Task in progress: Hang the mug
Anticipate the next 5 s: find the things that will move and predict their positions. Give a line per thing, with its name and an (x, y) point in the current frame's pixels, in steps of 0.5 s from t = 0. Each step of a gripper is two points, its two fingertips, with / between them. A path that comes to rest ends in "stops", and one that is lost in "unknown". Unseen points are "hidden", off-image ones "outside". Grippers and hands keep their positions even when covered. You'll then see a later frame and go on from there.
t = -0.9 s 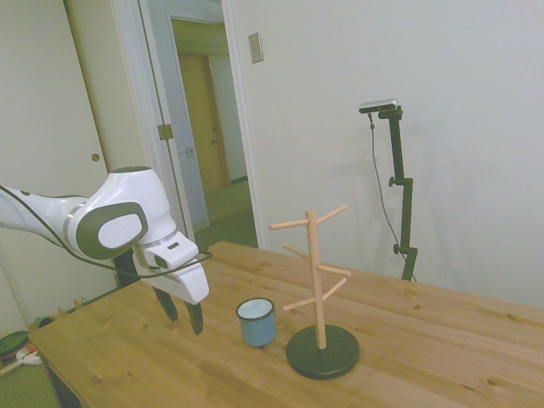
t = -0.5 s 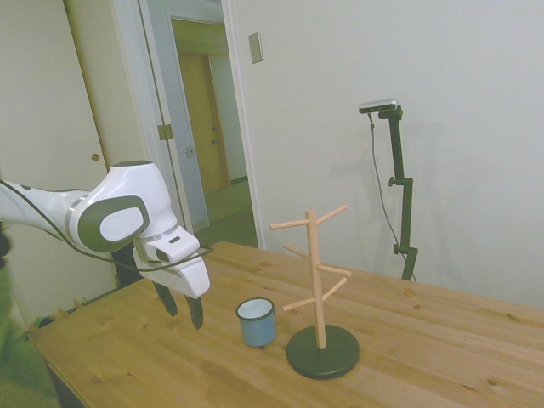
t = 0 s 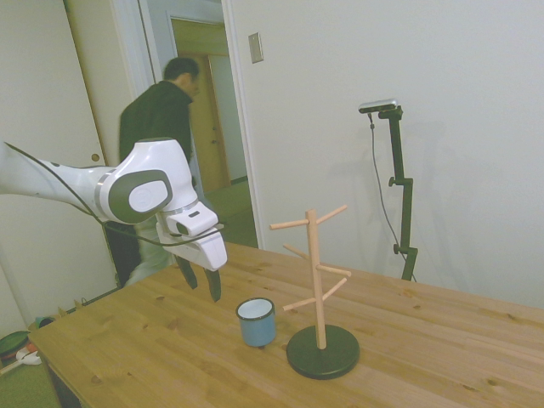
blue enamel mug: (257, 322) (257, 322) (257, 322) (257, 322) (257, 322) (257, 323) (259, 327) (259, 328) (249, 305) (240, 274) (246, 259)
gripper: (216, 296)/(195, 285) (241, 295)/(222, 283) (250, 303)/(231, 292) (256, 314)/(237, 303) (258, 317)/(239, 306) (257, 318)/(243, 310) (254, 317)/(247, 314) (250, 318)/(250, 318) (244, 301)/(244, 301) (229, 265)/(229, 265) (237, 252)/(237, 252)

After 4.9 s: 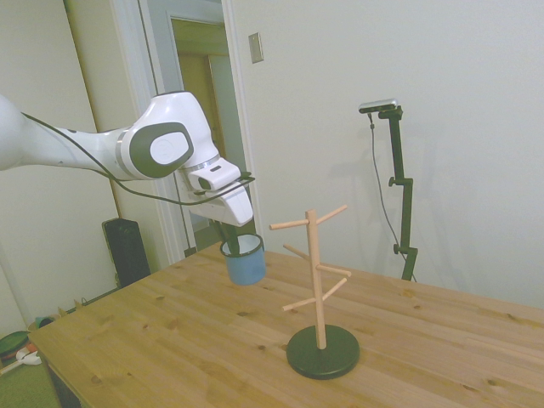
blue enamel mug: (244, 259) (254, 258) (260, 257) (265, 256) (268, 257) (272, 259) (274, 260) (276, 264) (281, 269) (286, 275) (290, 280)
gripper: (233, 253)/(233, 253) (244, 251)/(244, 251) (250, 246)/(250, 246) (256, 249)/(256, 249) (261, 251)/(261, 251) (263, 250)/(263, 250) (266, 251)/(266, 251) (267, 253)/(267, 253) stops

